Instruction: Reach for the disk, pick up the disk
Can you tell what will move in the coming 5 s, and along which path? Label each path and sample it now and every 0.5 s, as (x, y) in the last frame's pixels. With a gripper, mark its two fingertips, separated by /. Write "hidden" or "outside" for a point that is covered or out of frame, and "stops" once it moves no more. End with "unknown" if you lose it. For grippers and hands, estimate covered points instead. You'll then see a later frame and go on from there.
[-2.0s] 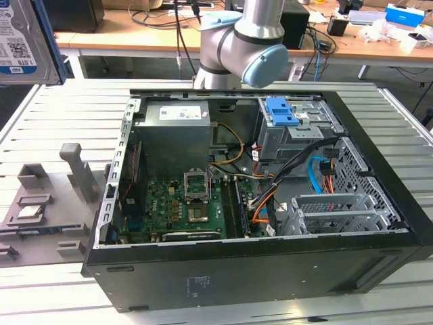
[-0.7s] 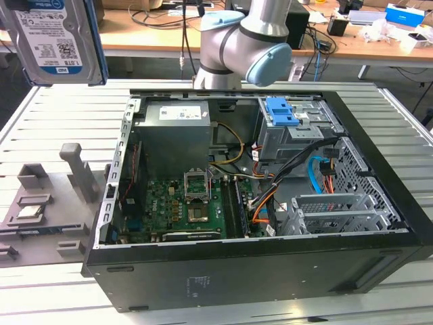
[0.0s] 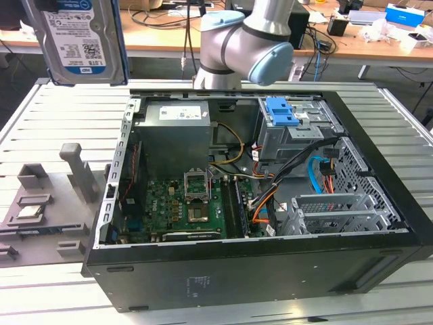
hard disk in blue caddy: (77, 35) (93, 35) (107, 35) (121, 35) (134, 35) (148, 35) (165, 35) (176, 35) (188, 35) (200, 35) (207, 35)
black two-finger gripper: (49, 11)/(55, 2) (67, 11)/(72, 2) (84, 12)/(88, 3) (98, 12)/(102, 3) (113, 12)/(116, 3) (128, 13)/(130, 3) (146, 13)/(148, 4) (158, 14)/(159, 4) (172, 14)/(173, 4) (184, 14)/(185, 5) (192, 14)/(192, 5)

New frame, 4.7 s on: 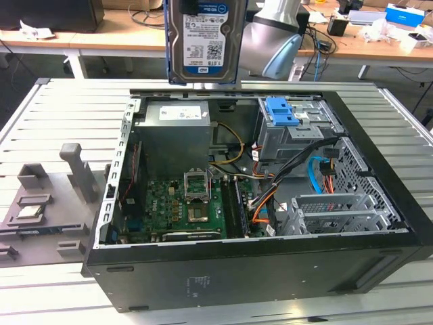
hard disk in blue caddy: (205, 35) (208, 36) (211, 36) (213, 37) (215, 40) (217, 43) (219, 46) (220, 48) (222, 49) (223, 51) (224, 53)
black two-finger gripper: (189, 14)/(190, 5) (193, 14)/(194, 5) (196, 15)/(197, 5) (198, 16)/(198, 7) (200, 19)/(200, 10) (202, 23)/(202, 14) (205, 27)/(205, 17) (206, 30)/(206, 20) (208, 32)/(208, 22) (210, 35)/(209, 25) (211, 38)/(211, 28)

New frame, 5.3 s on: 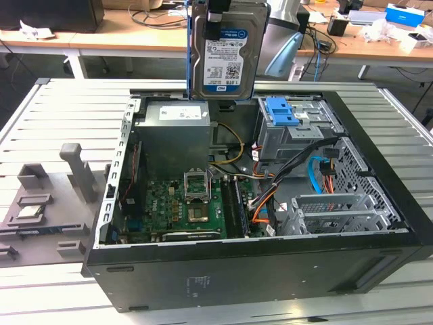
hard disk in blue caddy: (225, 53) (227, 57) (229, 61) (229, 63) (230, 66) (230, 68) (231, 70) (231, 72) (232, 74) (232, 77) (233, 78)
black two-finger gripper: (212, 39)/(212, 29) (214, 44)/(213, 34) (216, 48)/(215, 38) (216, 50)/(216, 40) (217, 53)/(216, 42) (217, 55)/(216, 44) (218, 57)/(217, 46) (218, 60)/(217, 48) (218, 62)/(218, 51) (219, 64)/(218, 53) (219, 66)/(218, 55)

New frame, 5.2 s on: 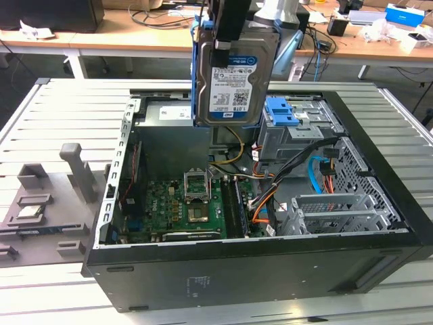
hard disk in blue caddy: (233, 79) (233, 81) (234, 83) (235, 86) (235, 88) (236, 91) (236, 93) (237, 95) (238, 97) (238, 99) (239, 102)
black two-finger gripper: (219, 67)/(219, 56) (220, 69)/(219, 57) (220, 72)/(219, 60) (221, 74)/(220, 62) (221, 77)/(220, 65) (222, 79)/(221, 67) (222, 81)/(221, 69) (223, 84)/(222, 71) (223, 86)/(222, 73) (223, 88)/(222, 75) (224, 91)/(223, 78)

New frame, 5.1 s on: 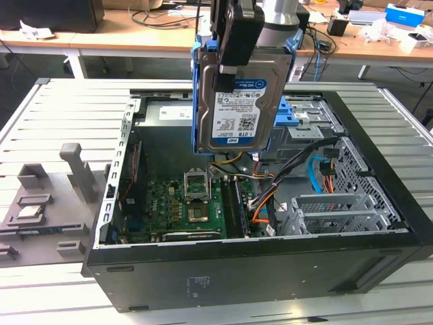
hard disk in blue caddy: (239, 102) (240, 105) (241, 108) (242, 112) (242, 115) (243, 119) (244, 123) (246, 129) (248, 134) (249, 140) (251, 146)
black two-finger gripper: (224, 91)/(223, 79) (224, 94)/(223, 81) (225, 97)/(224, 83) (226, 101)/(224, 87) (226, 105)/(225, 91) (227, 109)/(226, 95) (228, 113)/(227, 99) (229, 119)/(228, 104) (230, 125)/(229, 109) (231, 131)/(230, 115) (232, 137)/(231, 121)

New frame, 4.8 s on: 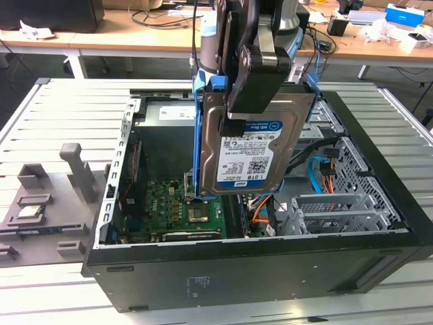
hard disk in blue caddy: (250, 144) (251, 149) (253, 155) (254, 162) (258, 166) (261, 170) (265, 175) (278, 174) (291, 173) (304, 172) (317, 172)
black two-finger gripper: (232, 135)/(231, 119) (233, 140)/(231, 124) (233, 146)/(232, 130) (235, 154)/(233, 137) (238, 159)/(236, 141) (241, 164)/(239, 146) (244, 169)/(242, 150) (259, 168)/(257, 150) (275, 168)/(271, 149) (290, 167)/(286, 149) (305, 167)/(300, 148)

